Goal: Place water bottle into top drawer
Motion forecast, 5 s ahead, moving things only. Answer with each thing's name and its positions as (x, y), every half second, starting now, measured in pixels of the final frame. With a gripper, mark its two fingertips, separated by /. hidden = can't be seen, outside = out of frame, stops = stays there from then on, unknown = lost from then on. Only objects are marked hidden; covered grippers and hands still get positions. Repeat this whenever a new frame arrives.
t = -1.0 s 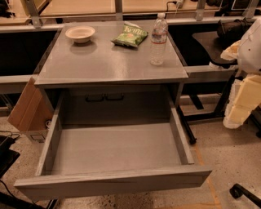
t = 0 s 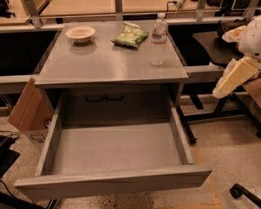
clear plastic water bottle: (159, 41) (159, 41) (159, 41) (159, 41) (159, 41) (159, 41) (159, 41) (158, 41) (156, 40) (153, 36) (151, 26)
robot gripper: (217, 94)/(224, 37) (202, 74)/(221, 25) (188, 55)/(218, 15) (180, 50)/(210, 17) (171, 46)/(201, 19) (158, 44)/(188, 22) (148, 45)/(175, 27) (143, 44)/(163, 32) (145, 42)/(154, 34) (143, 38)/(151, 31) (141, 30)/(148, 21)

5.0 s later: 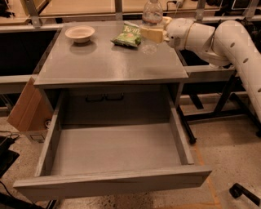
clear plastic water bottle: (151, 26) (151, 34) (147, 57) (140, 77) (132, 94) (119, 116) (114, 122) (111, 124) (111, 125) (110, 126) (110, 127)
robot gripper: (141, 30)/(148, 21) (139, 42)/(148, 30) (136, 65)/(144, 52) (130, 84)/(137, 72) (122, 98)/(129, 88) (110, 120)/(116, 109) (105, 126)/(111, 114) (102, 128)/(109, 116) (101, 129)/(108, 116) (100, 137)/(112, 111) (101, 142)/(116, 106)

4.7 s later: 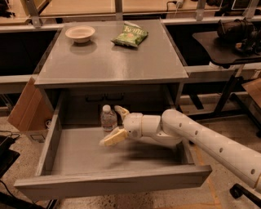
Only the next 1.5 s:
robot gripper: (101, 143)/(116, 107) (101, 142)/(116, 106) (107, 131)/(118, 95) (113, 121)/(120, 84)

